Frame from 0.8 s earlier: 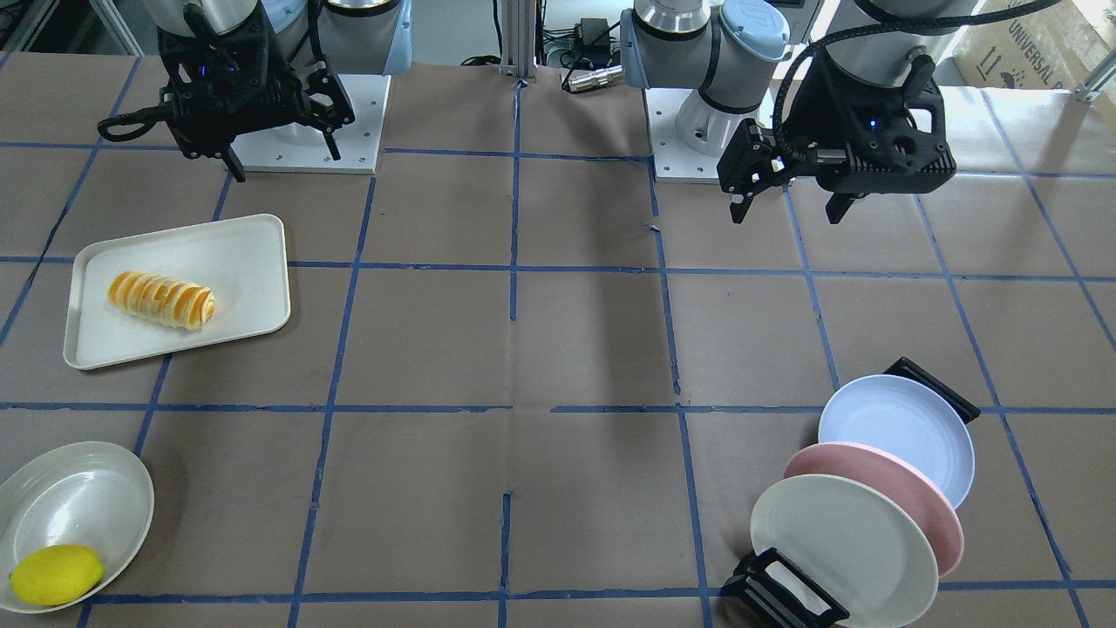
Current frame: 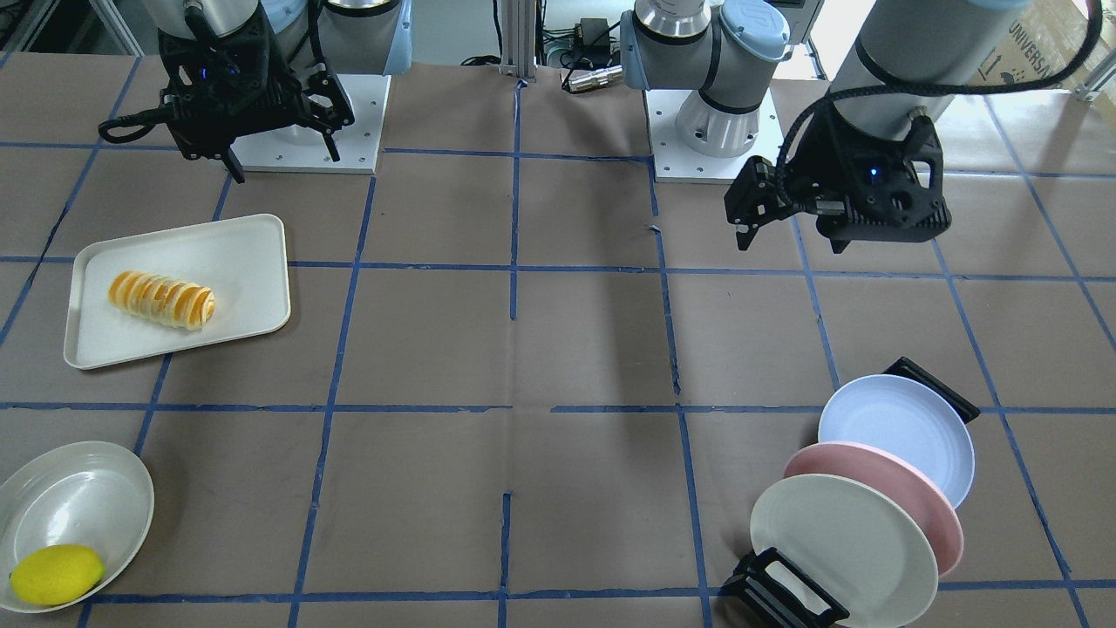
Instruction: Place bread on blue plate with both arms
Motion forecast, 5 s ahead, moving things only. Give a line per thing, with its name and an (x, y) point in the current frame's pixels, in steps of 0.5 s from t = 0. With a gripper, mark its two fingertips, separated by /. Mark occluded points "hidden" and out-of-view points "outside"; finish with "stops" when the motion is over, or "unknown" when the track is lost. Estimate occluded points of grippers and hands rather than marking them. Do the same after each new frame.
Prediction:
striped bread roll: (162, 300) (162, 300) (162, 300) (162, 300) (162, 300) (162, 300) (164, 299) (173, 294) (179, 290) (170, 276) (155, 250)
blue plate: (896, 441) (896, 441) (896, 441) (894, 440) (893, 438) (894, 434) (897, 429) (904, 427) (913, 407) (877, 354) (778, 314)
robot's left gripper: (832, 248)/(747, 246) (976, 321)/(894, 316) (1075, 394)/(1004, 386) (1019, 467)/(965, 458) (962, 469)/(918, 461) (939, 460)/(928, 458) (952, 456)/(946, 455) (962, 451)/(957, 450) (975, 427)/(970, 427) (978, 356)/(973, 355) (886, 308)/(880, 307)
robot's right gripper: (332, 158)/(245, 178) (334, 159)/(248, 179) (333, 161)/(247, 181) (317, 165)/(230, 184) (301, 176)/(219, 201) (185, 254)/(114, 291) (158, 309)/(98, 347) (193, 288)/(139, 323) (210, 275)/(163, 304) (177, 281)/(169, 286) (147, 260)/(141, 263)

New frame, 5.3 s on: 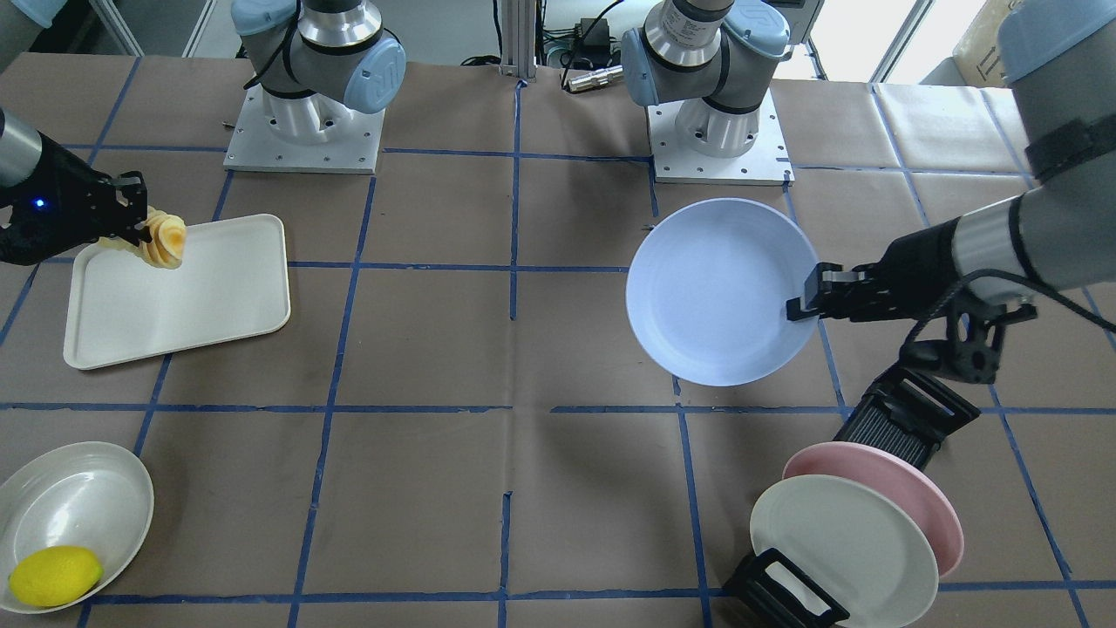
striped bread roll: (147, 235) (178, 204) (241, 233) (308, 270) (383, 335) (457, 402) (479, 427) (480, 436) (481, 444) stops
blue plate: (724, 291) (594, 370) (548, 393) (513, 409) (505, 414) (499, 419) stops
robot's left gripper: (794, 314)/(788, 313) (662, 384)/(655, 384) (584, 419)/(578, 419) (578, 414)/(570, 414) (611, 406)/(574, 405) (727, 359)/(661, 361) (803, 278)/(723, 280) (814, 250)/(730, 250) (840, 237)/(756, 239) (835, 236)/(752, 237) (833, 231)/(750, 232)
robot's right gripper: (149, 239)/(143, 242) (180, 202)/(174, 205) (205, 208)/(199, 210) (304, 265)/(298, 268) (386, 336)/(381, 338) (461, 404)/(456, 406) (495, 441)/(474, 450) (493, 429)/(426, 455) (342, 366)/(261, 393) (295, 233)/(211, 254) (304, 210)/(220, 232)

